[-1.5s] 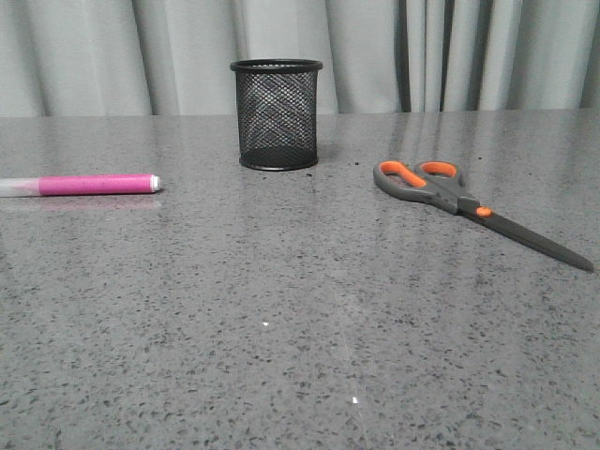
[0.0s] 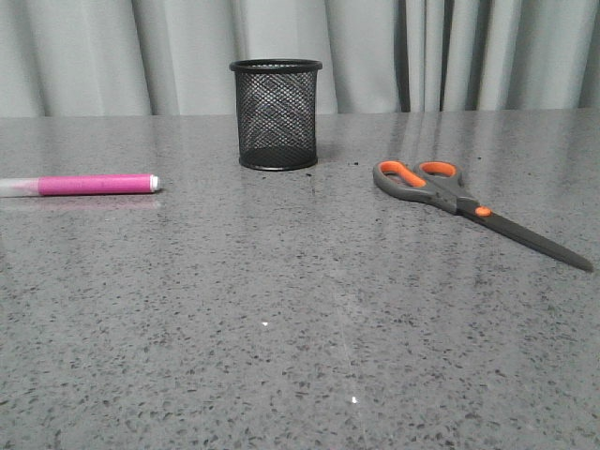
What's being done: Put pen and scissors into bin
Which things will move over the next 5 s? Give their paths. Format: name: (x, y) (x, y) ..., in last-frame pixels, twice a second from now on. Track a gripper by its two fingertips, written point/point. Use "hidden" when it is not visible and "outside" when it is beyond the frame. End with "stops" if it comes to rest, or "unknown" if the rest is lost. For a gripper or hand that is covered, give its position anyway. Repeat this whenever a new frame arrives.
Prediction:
pink pen: (78, 186) (78, 186) (78, 186) (78, 186) (78, 186) (78, 186) (78, 186) (78, 186) hidden (284, 24) (281, 40)
robot's left gripper: outside outside outside outside outside (9, 84)/(16, 99) (77, 153)/(69, 175) (99, 189)/(97, 195) outside outside (317, 5)/(324, 5)

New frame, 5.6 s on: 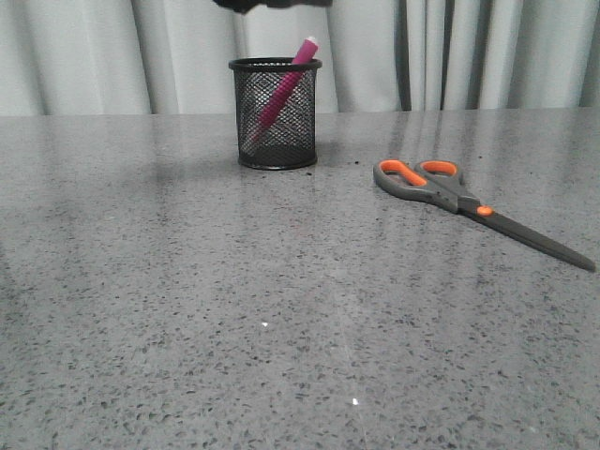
grey and orange scissors: (467, 204) (467, 204) (467, 204) (467, 204) (467, 204) (467, 204) (467, 195) (439, 138) (367, 25) (295, 2) (273, 28)
robot's right gripper: outside outside outside (487, 106)/(539, 98) (436, 192)/(483, 180) (422, 210)/(466, 195) (427, 207)/(447, 201) (444, 110)/(467, 105) outside outside (241, 5)/(261, 4)

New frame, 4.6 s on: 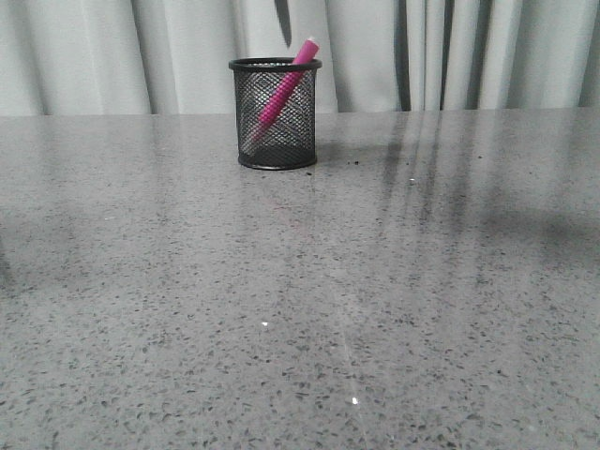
grey and orange scissors: (280, 2) (270, 35) (261, 68) stops
robot's right gripper: outside (241, 15)/(261, 14) (241, 41)/(261, 39) (236, 45)/(265, 42) outside outside stops

